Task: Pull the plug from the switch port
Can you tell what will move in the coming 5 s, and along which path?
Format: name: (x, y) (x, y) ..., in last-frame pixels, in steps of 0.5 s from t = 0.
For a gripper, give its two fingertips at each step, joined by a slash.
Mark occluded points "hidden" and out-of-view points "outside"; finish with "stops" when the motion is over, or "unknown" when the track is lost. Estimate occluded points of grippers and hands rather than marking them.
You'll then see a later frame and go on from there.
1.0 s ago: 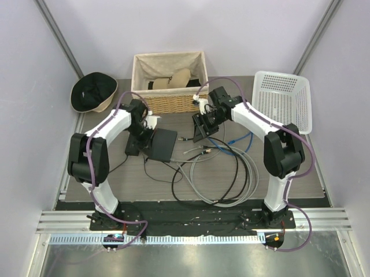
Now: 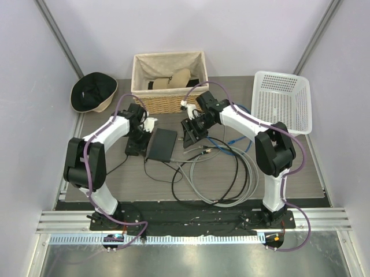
robot's left gripper: (145, 155)/(145, 155) (144, 162)/(144, 162) (149, 150)/(149, 150) (148, 161)/(148, 161) (147, 163)/(147, 163) (146, 159)/(146, 159) (149, 158)/(149, 158) (152, 149)/(152, 149) stops
robot's right gripper: (185, 147)/(191, 143) (182, 152)/(188, 149) (181, 160)/(187, 158) (176, 158)/(182, 157) (172, 156)/(178, 156) (166, 147)/(171, 147) (169, 153)/(174, 153) stops

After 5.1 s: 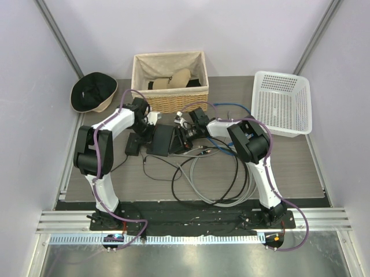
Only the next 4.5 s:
grey network cable: (219, 173) (219, 173) (219, 173) (219, 173) (219, 173) (219, 174) (224, 177) (230, 175) stops
black network cable: (209, 172) (209, 172) (209, 172) (209, 172) (209, 172) (210, 174) (215, 179) (220, 176) stops
robot's left gripper: (152, 150)/(152, 150) (152, 150)/(152, 150) (152, 150)/(152, 150) (152, 150)/(152, 150) (152, 150)/(152, 150) (152, 150)/(152, 150) (152, 150)/(152, 150) (150, 143)/(150, 143) (126, 125)/(145, 132) (99, 101)/(124, 105)
robot's right gripper: (169, 154)/(173, 155) (168, 155)/(171, 156) (170, 157)/(170, 157) (170, 157)/(170, 157) (170, 157)/(170, 157) (171, 161)/(172, 161) (181, 166)/(182, 166) (214, 125)/(215, 124) (213, 115)/(229, 112) (238, 95)/(260, 93)

